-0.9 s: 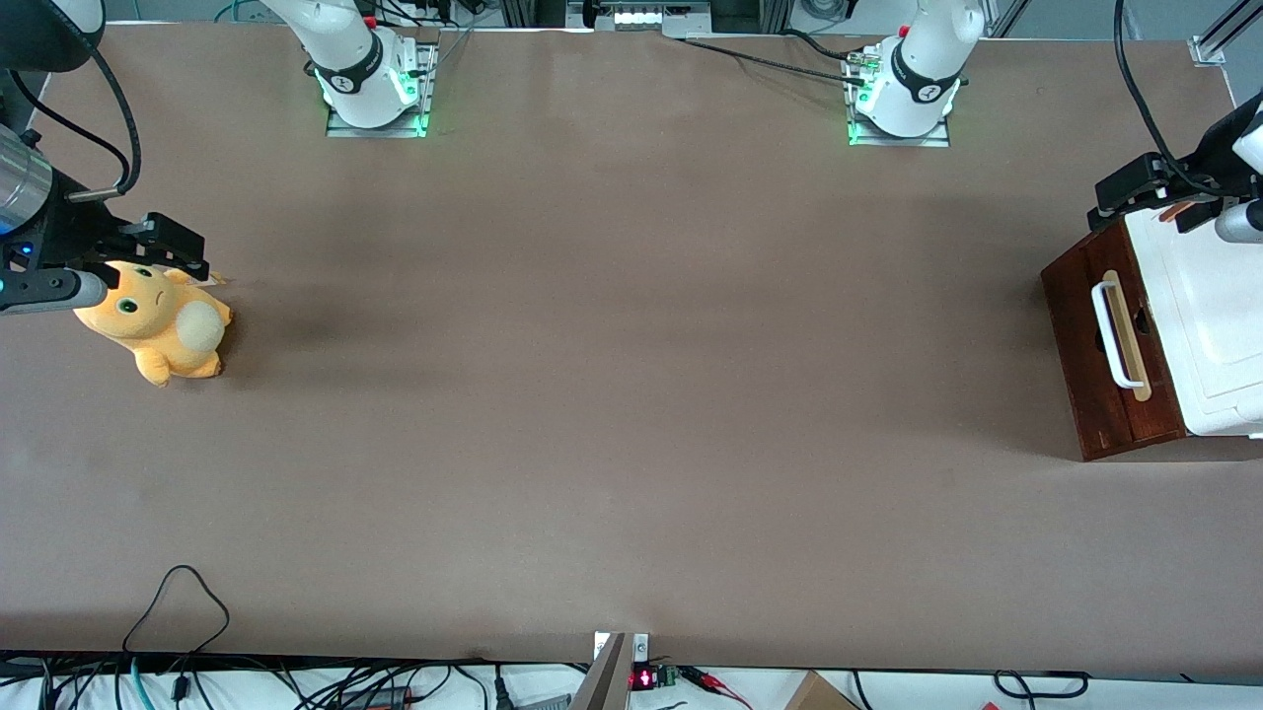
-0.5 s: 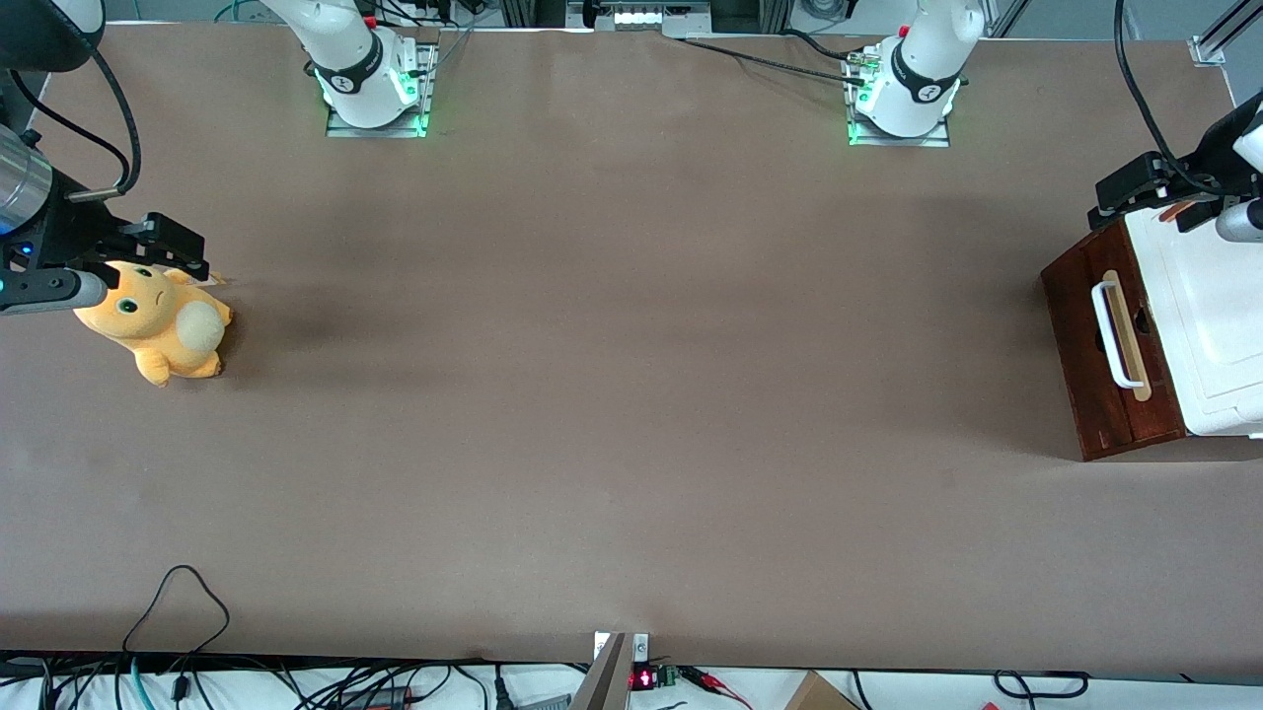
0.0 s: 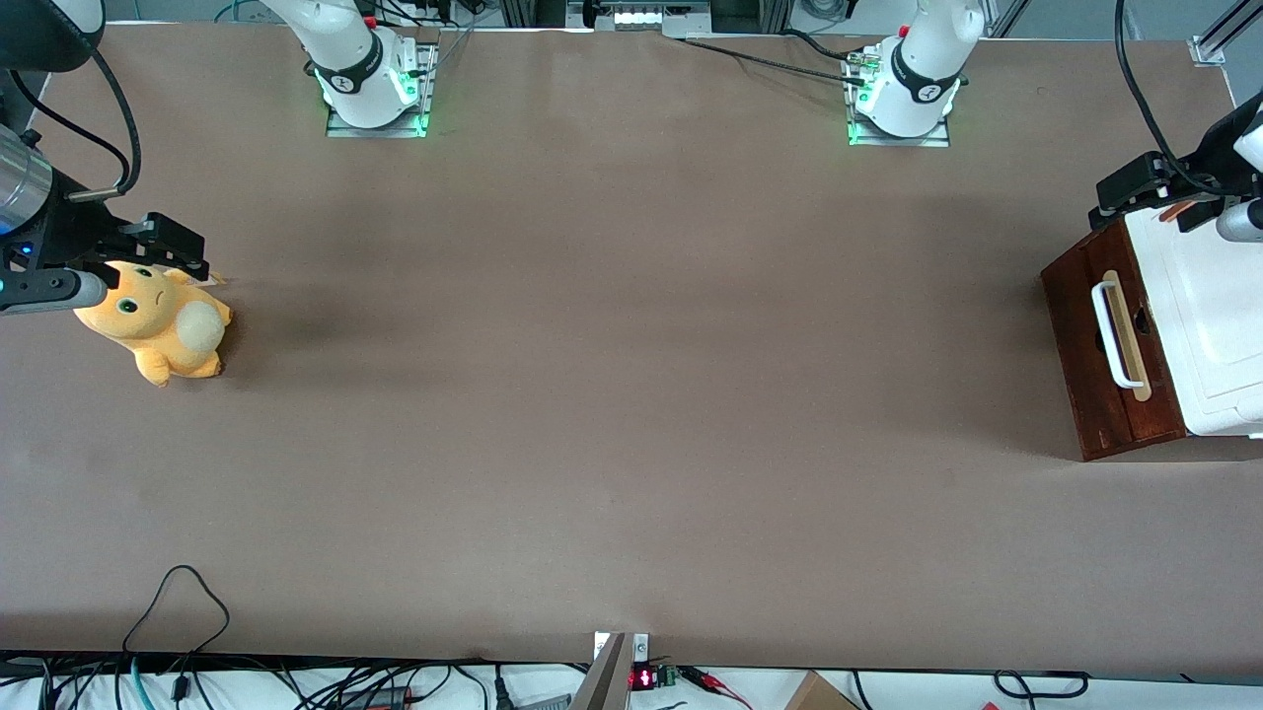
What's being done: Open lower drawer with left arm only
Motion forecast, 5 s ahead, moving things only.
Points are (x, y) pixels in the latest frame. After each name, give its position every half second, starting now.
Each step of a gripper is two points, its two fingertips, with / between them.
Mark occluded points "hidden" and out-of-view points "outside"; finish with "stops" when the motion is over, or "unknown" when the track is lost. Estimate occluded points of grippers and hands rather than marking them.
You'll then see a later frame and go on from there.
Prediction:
gripper: (1094, 222)/(1177, 224) (1091, 222)/(1173, 224) (1088, 222)/(1170, 224) (1102, 225)/(1188, 224) (1101, 225)/(1188, 225) (1101, 225)/(1187, 225) (1107, 233)/(1196, 231) (1082, 281)/(1176, 273) (1041, 322)/(1118, 304) (1041, 335)/(1102, 319) (1065, 338)/(1119, 324)

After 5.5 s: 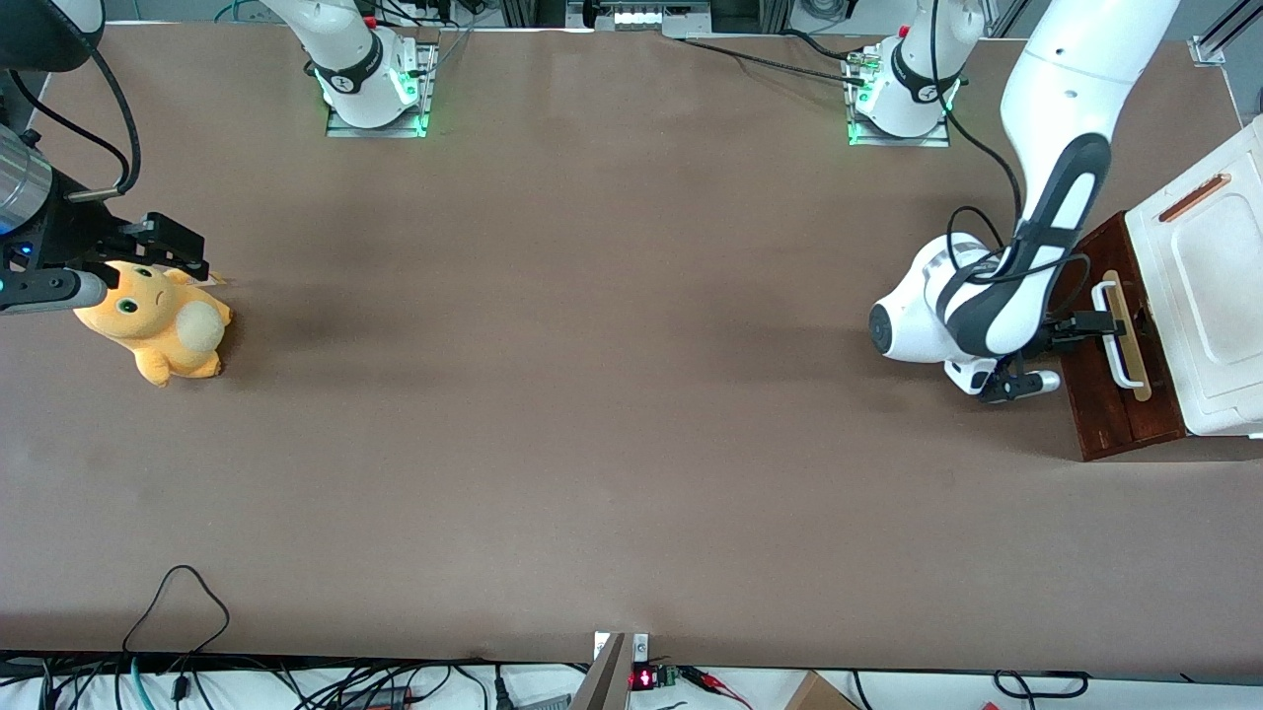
wooden lower drawer with white handle: (1168, 331) (1168, 331) (1168, 331) (1168, 331) (1168, 331) (1165, 331) (1136, 333) (1120, 333) stops
gripper: (1077, 343)/(1126, 329) (1080, 342)/(1124, 327) (1109, 339)/(1142, 328) (1116, 338)/(1139, 331) (1122, 336)/(1134, 333) (1122, 337)/(1131, 333) (1088, 341)/(1096, 337) (1069, 341)/(1077, 338) (1056, 348)/(1083, 337) (1014, 352)/(1070, 334) (993, 303)/(1072, 289)

